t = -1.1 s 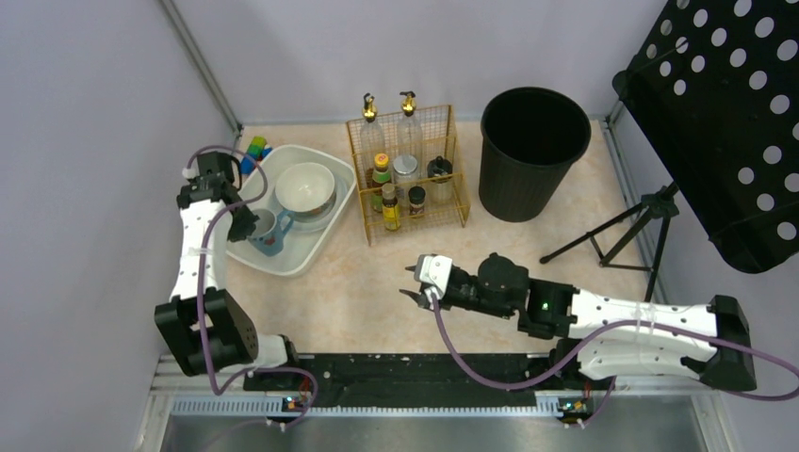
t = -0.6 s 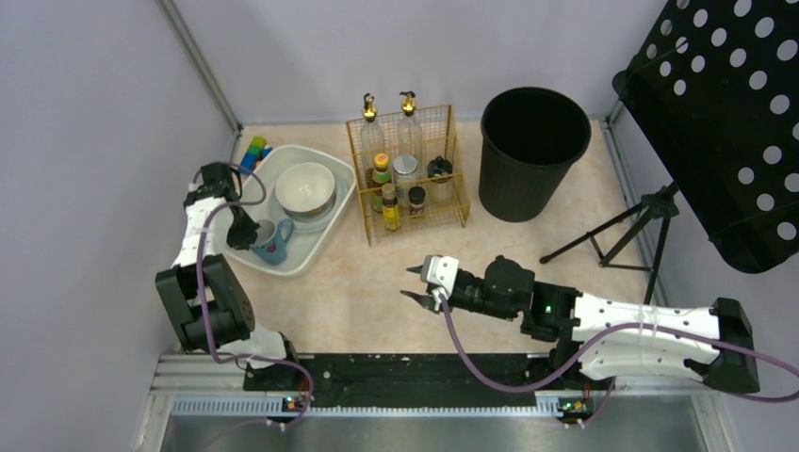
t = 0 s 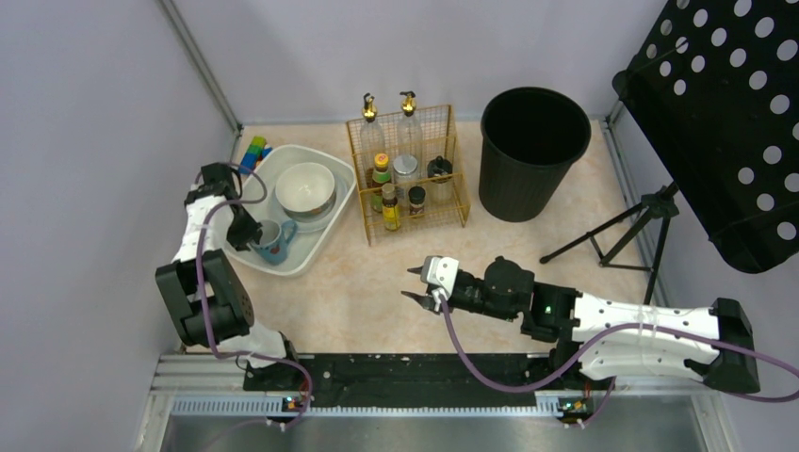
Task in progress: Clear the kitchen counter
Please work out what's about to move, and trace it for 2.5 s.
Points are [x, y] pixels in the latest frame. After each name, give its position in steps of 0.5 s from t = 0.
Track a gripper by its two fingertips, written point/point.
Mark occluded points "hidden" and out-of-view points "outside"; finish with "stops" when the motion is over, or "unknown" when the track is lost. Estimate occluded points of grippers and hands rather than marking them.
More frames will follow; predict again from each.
robot's left gripper: [249, 249]/[256, 244] [248, 246]/[261, 236] [248, 243]/[263, 230] [281, 239]/[309, 224] [332, 245]/[365, 245] [367, 236]/[404, 247]
robot's right gripper: [402, 289]/[407, 270] [403, 290]/[408, 271] [400, 289]/[414, 254] [403, 268]/[432, 232] [422, 242]/[463, 221] [451, 227]/[497, 216]

